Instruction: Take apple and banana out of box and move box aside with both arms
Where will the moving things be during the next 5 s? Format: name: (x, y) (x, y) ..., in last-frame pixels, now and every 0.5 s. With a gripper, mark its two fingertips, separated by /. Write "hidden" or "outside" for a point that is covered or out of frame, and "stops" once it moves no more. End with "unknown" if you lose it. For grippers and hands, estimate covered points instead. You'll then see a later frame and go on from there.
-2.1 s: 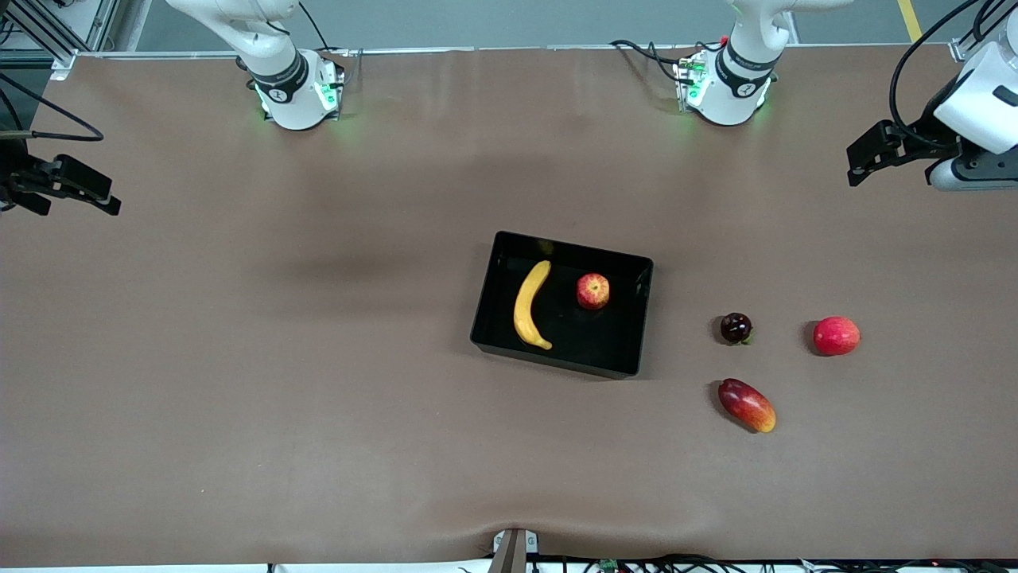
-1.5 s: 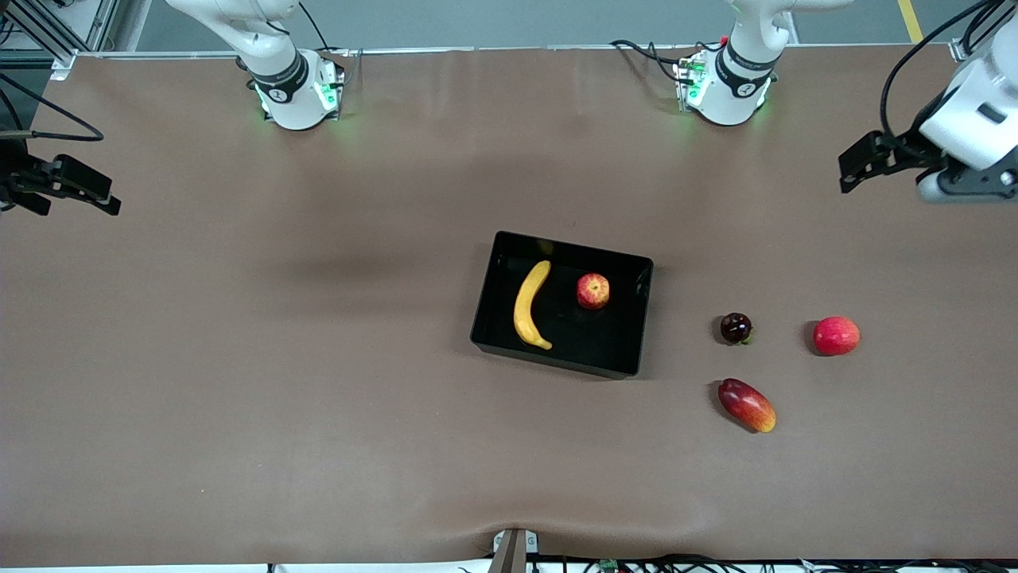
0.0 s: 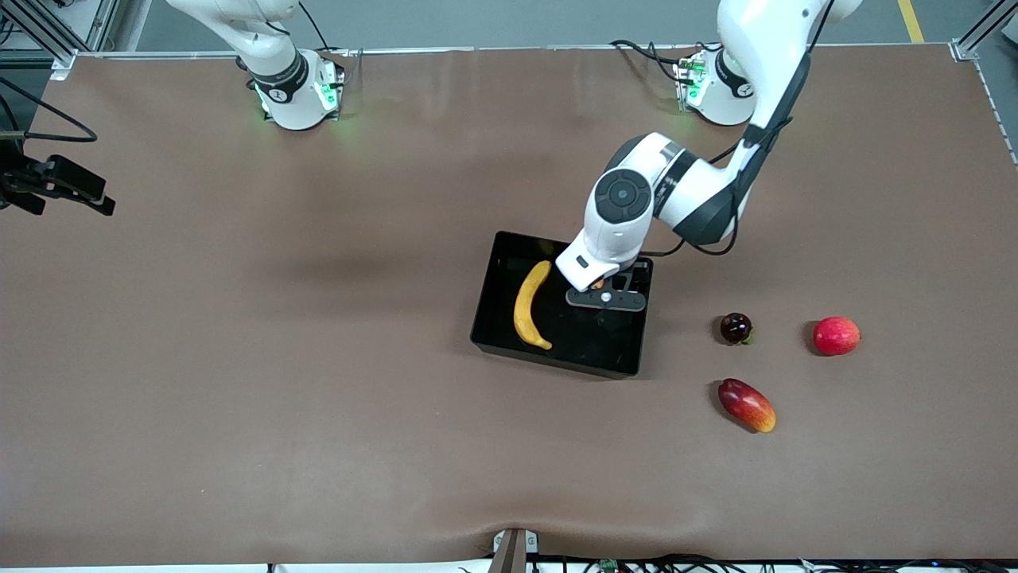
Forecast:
red-yellow apple: (593, 291) (593, 291) (593, 291) (600, 292) (661, 306) (762, 328) (814, 356) (819, 374) (827, 396) (825, 406) (825, 407)
robot's left gripper: (579, 278)/(625, 282) (570, 281)/(612, 284) (569, 285)/(610, 289) (577, 291)/(608, 293) (628, 292)/(665, 297) (750, 317)/(788, 327) (802, 350)/(840, 361) (807, 368)/(842, 382) (809, 386)/(843, 400) (809, 397)/(842, 410) (808, 401)/(856, 416)

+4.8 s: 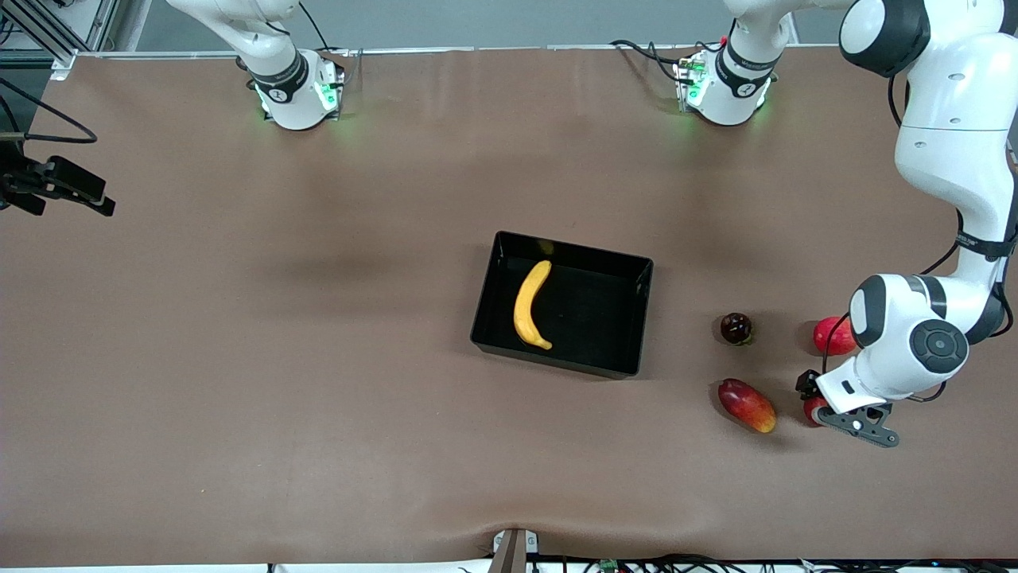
yellow banana: (530, 306) (530, 306) (530, 306) (530, 306) (531, 306) (533, 308) (537, 316) (558, 328) (625, 336) (723, 343) (805, 349)
robot's left gripper: (806, 397)/(845, 411) (816, 402)/(867, 416) (744, 373)/(796, 388) (596, 322)/(643, 334) (527, 301)/(572, 309) (513, 303)/(552, 308) (522, 309)/(538, 311) (536, 319)/(553, 322) (606, 326)/(625, 329) (748, 339)/(767, 344) (787, 343)/(804, 349)
robot's right gripper: (45, 209)/(110, 210) (45, 209)/(110, 210) (45, 209)/(110, 210) (45, 210)/(110, 210) (45, 210)/(110, 211) (52, 214)/(116, 214) (91, 245)/(148, 246) (114, 262)/(168, 262) (190, 286)/(241, 281) (338, 291)/(386, 296) (448, 289)/(490, 298)

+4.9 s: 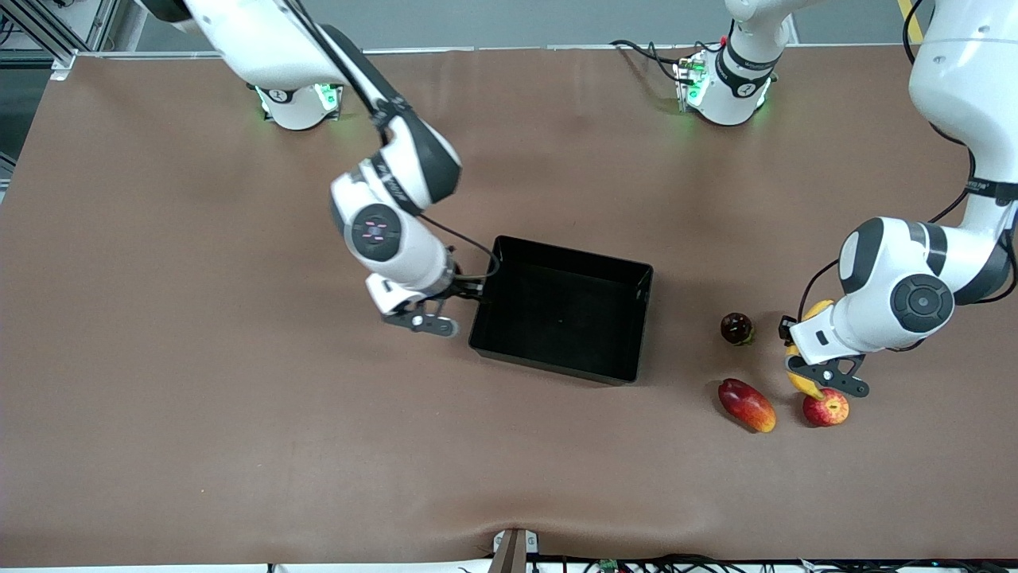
black rectangular box: (562, 310) (562, 314) (558, 318) (526, 324) (431, 320) (331, 319) (259, 320) (239, 317) stops
robot's left gripper: (789, 342)/(807, 349) (775, 346)/(791, 353) (770, 345)/(790, 353) (770, 351)/(816, 365) (842, 348)/(902, 356) (913, 289)/(989, 291) (928, 240)/(1008, 240) (910, 199)/(989, 200) (869, 184)/(946, 185) (869, 183)/(944, 184) (880, 191)/(954, 189)
robot's right gripper: (438, 289)/(482, 298) (474, 293)/(497, 299) (481, 300)/(484, 300) (448, 309)/(451, 309) (341, 314)/(344, 314) (243, 320)/(245, 320) (161, 323)/(163, 323) (157, 322)/(159, 321) (134, 329)/(159, 327) (73, 367)/(123, 354) (68, 364)/(130, 347)

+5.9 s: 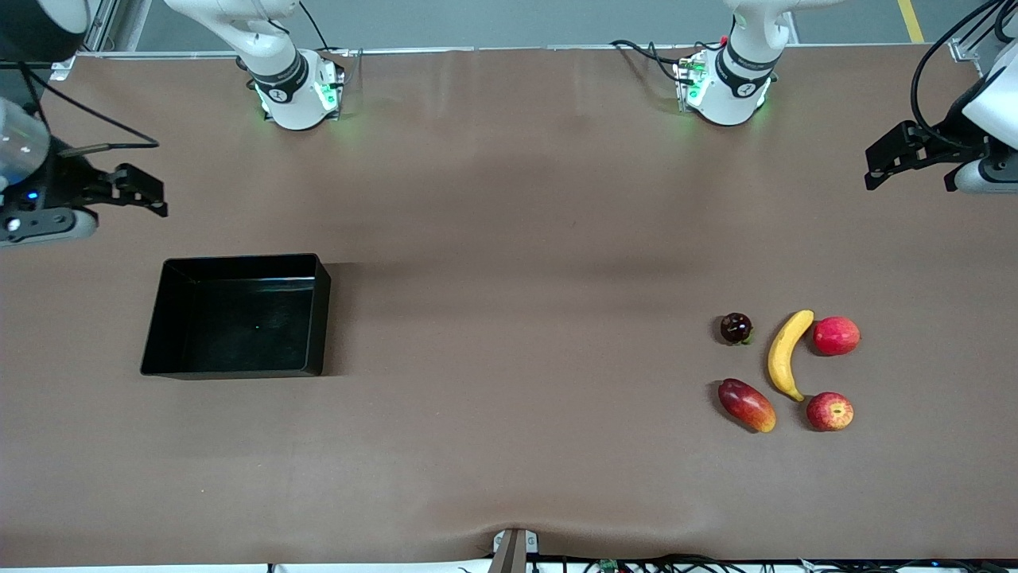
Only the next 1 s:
robot's right gripper: (98, 221)/(162, 211) (51, 215)/(122, 207) (46, 216)/(114, 207)

